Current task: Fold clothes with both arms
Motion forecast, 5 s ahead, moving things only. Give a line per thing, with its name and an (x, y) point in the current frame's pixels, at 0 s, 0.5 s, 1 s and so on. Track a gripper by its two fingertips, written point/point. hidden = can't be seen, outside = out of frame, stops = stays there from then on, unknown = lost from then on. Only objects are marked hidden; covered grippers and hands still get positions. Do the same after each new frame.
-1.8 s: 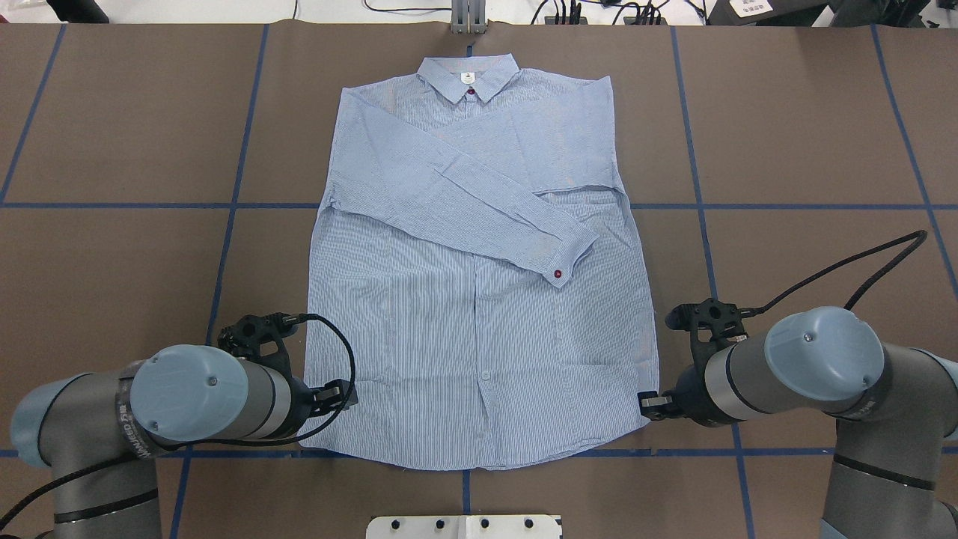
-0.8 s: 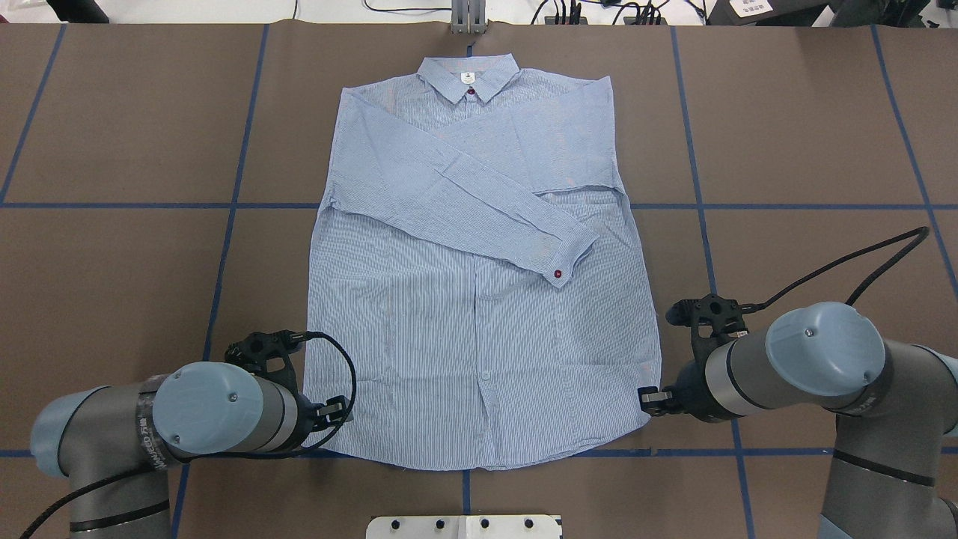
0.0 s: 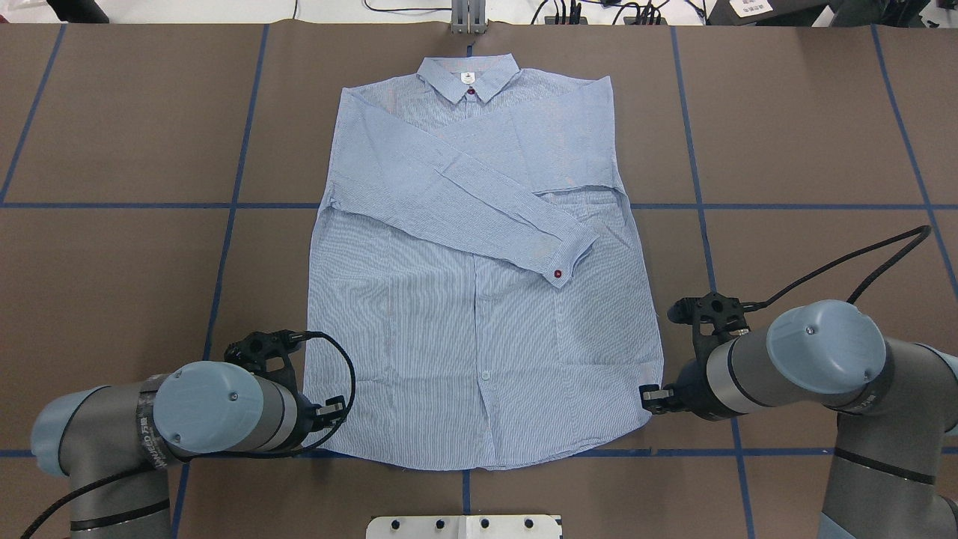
light blue striped shirt: (481, 273) (481, 273) (481, 273) (481, 273) (481, 273) (481, 273) (479, 278) (476, 288) (474, 293) (474, 267) (473, 241)
robot's left gripper: (298, 428)/(332, 419) (303, 427)/(329, 420) (300, 427)/(324, 421) (297, 427)/(320, 421) (297, 427)/(318, 422) (311, 428)/(312, 428) (308, 429)/(309, 428) (304, 444)/(304, 443) (322, 436)/(323, 436) (334, 354)/(335, 354) (320, 312)/(320, 312)
robot's right gripper: (654, 406)/(655, 406) (655, 405)/(656, 405) (655, 405)/(656, 405) (655, 405)/(656, 405) (655, 405)/(656, 405) (656, 405)/(657, 405) (655, 406)/(656, 406) (655, 423)/(656, 423) (646, 406)/(647, 406) (618, 328)/(619, 328) (626, 283)/(627, 283)

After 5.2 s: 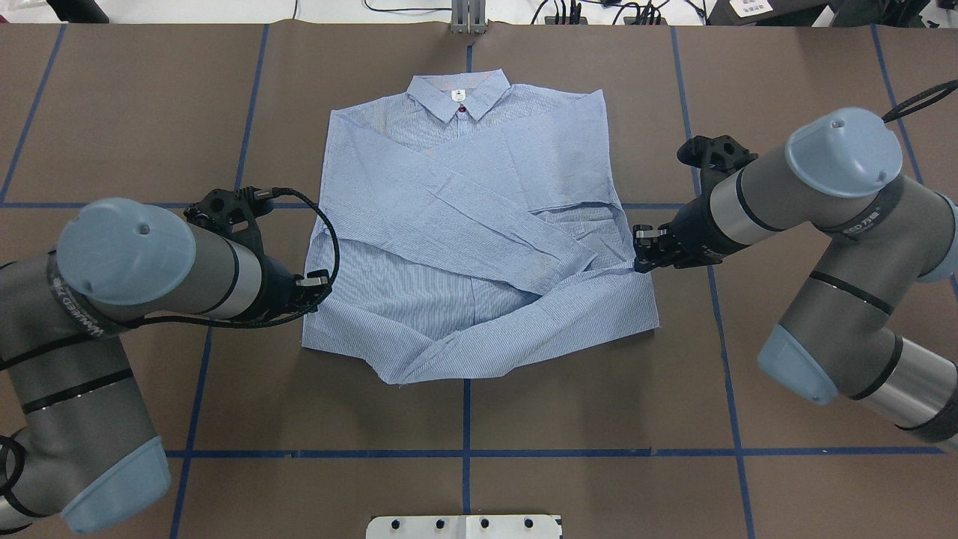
light blue striped shirt: (473, 229) (473, 209) (471, 198) (470, 188) (469, 183) (469, 179) stops
robot's left gripper: (311, 302)/(311, 302) (290, 248)/(290, 248) (303, 201)/(303, 200) (296, 157)/(296, 157) (307, 140)/(307, 140) (298, 135)/(298, 135) (296, 134)/(297, 134) (298, 131)/(298, 131) (303, 127)/(304, 127) stops
robot's right gripper: (638, 265)/(639, 266) (640, 234)/(641, 234) (617, 191)/(618, 192) (618, 132)/(619, 133) (616, 106)/(616, 106) (613, 94)/(613, 95) (625, 89)/(626, 89) (630, 87)/(631, 87) (619, 82)/(620, 82) stops

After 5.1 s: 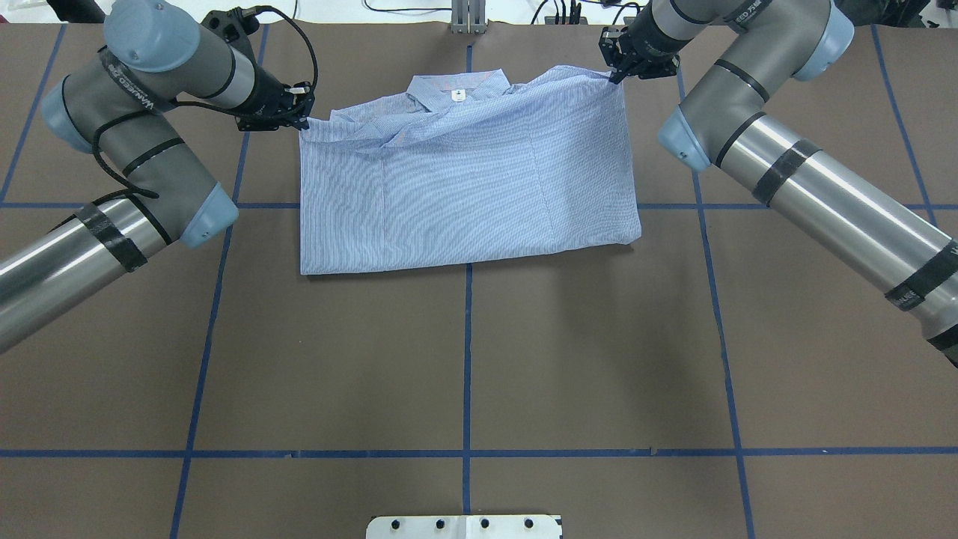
light blue striped shirt: (470, 174) (470, 177) (470, 177) (470, 177) (470, 177) (470, 177) (471, 178) (482, 189) (530, 222) (564, 271) (597, 320)
robot's left gripper: (304, 125)/(305, 124) (285, 115)/(318, 102) (268, 102)/(316, 81) (272, 98)/(321, 76) (273, 95)/(324, 73) (274, 94)/(324, 71) (274, 93)/(325, 70) (274, 92)/(325, 68) (273, 91)/(325, 67) (269, 93)/(321, 69) (268, 97)/(321, 73)
robot's right gripper: (613, 78)/(615, 79) (599, 79)/(625, 89) (594, 87)/(641, 106) (601, 163)/(648, 178) (604, 211)/(652, 224) (608, 224)/(650, 235) (621, 234)/(629, 236) (643, 254)/(643, 254) (693, 306)/(694, 307) (718, 398)/(719, 399) (723, 482)/(723, 482)

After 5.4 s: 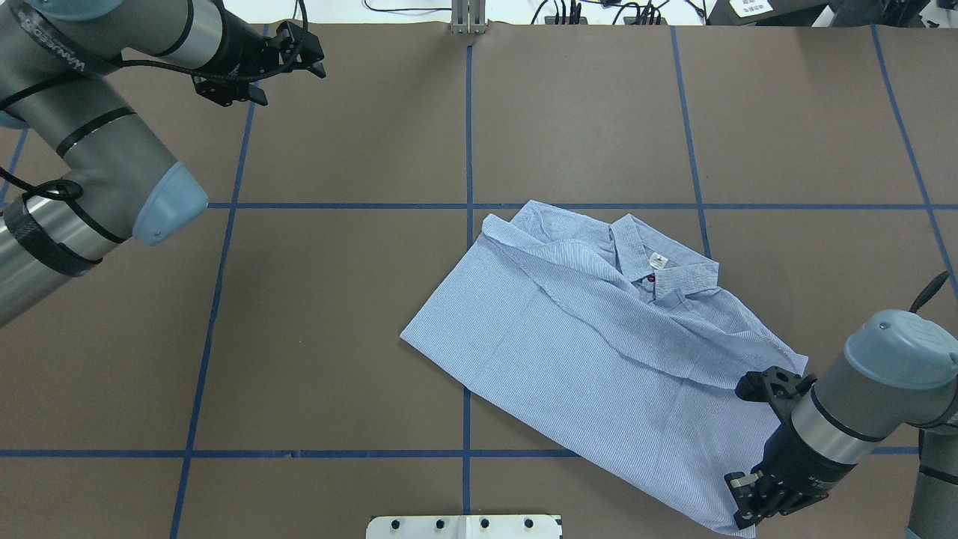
robot's left gripper: (267, 98)/(320, 73) (287, 129)/(340, 107) (358, 227)/(410, 201) (390, 294)/(440, 269) (393, 322)/(441, 299) (394, 334)/(441, 312) (396, 339)/(439, 319) (398, 342)/(437, 324) (411, 338)/(433, 328) (422, 335)/(427, 332) (408, 302)/(409, 302)
robot's right gripper: (739, 521)/(739, 521) (718, 507)/(738, 507) (672, 355)/(723, 364) (671, 280)/(723, 295) (665, 268)/(716, 284) stops

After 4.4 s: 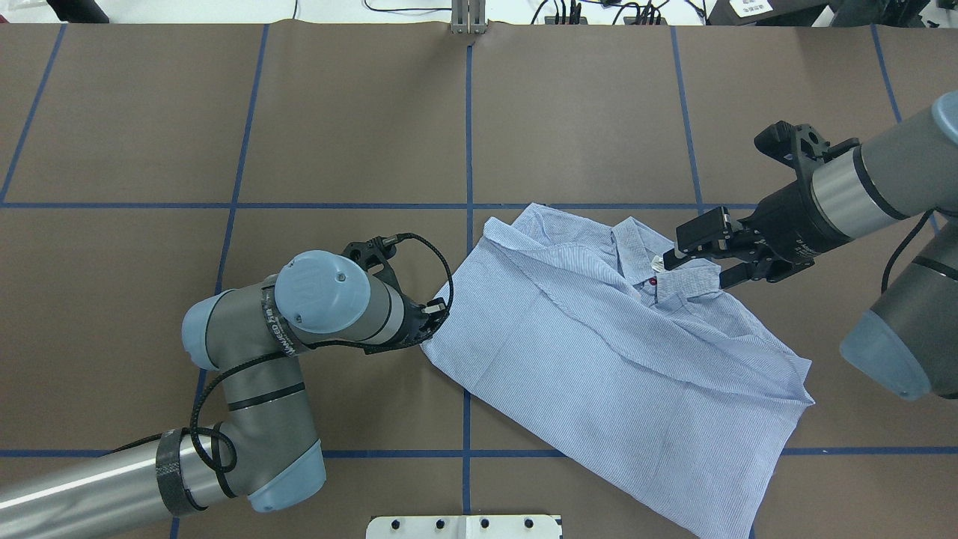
light blue striped shirt: (623, 358) (612, 354) (559, 335) (525, 306) (501, 266) (498, 257) stops
robot's left gripper: (420, 335)/(429, 331) (415, 315)/(416, 315) (380, 236)/(381, 236) (384, 169)/(385, 169) (389, 112)/(390, 111) (411, 95)/(412, 94) (395, 87)/(429, 72) (318, 110)/(371, 90) (267, 139)/(322, 121) (258, 148)/(314, 130) (259, 149)/(314, 132)
robot's right gripper: (666, 264)/(717, 281) (666, 263)/(718, 280) (667, 258)/(719, 275) (668, 251)/(719, 268) (668, 249)/(720, 266) (667, 244)/(719, 260) (653, 240)/(705, 255) (580, 213)/(633, 224) (500, 206)/(556, 206) (468, 213)/(517, 206) (478, 251)/(509, 242)

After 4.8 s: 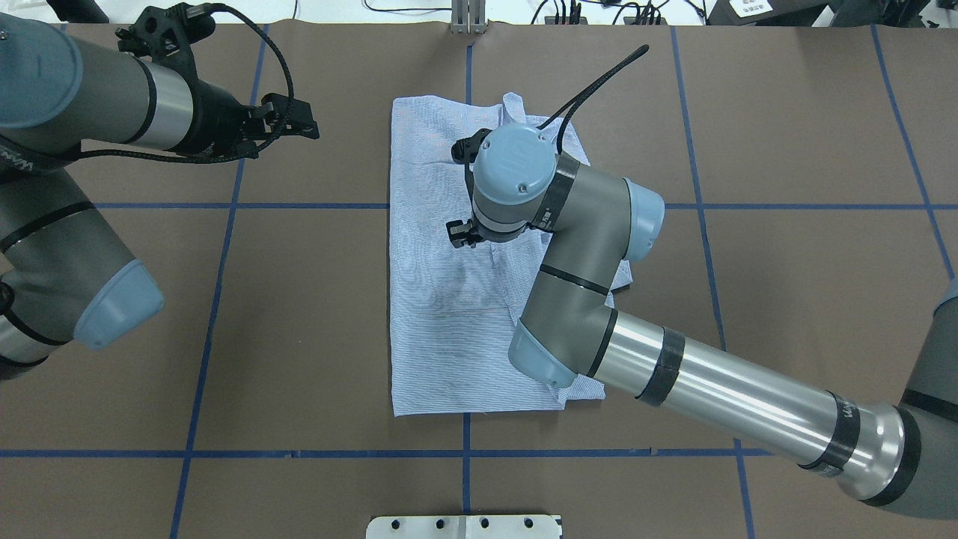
robot's right gripper: (473, 240)/(513, 231) (489, 256)/(510, 249) (492, 256)/(507, 250) (486, 261)/(503, 253) (489, 263)/(506, 256) (492, 263)/(506, 257) (497, 261)/(502, 258) (501, 254)/(502, 254) (526, 240)/(526, 240) (587, 222)/(587, 222) (603, 229)/(610, 227)

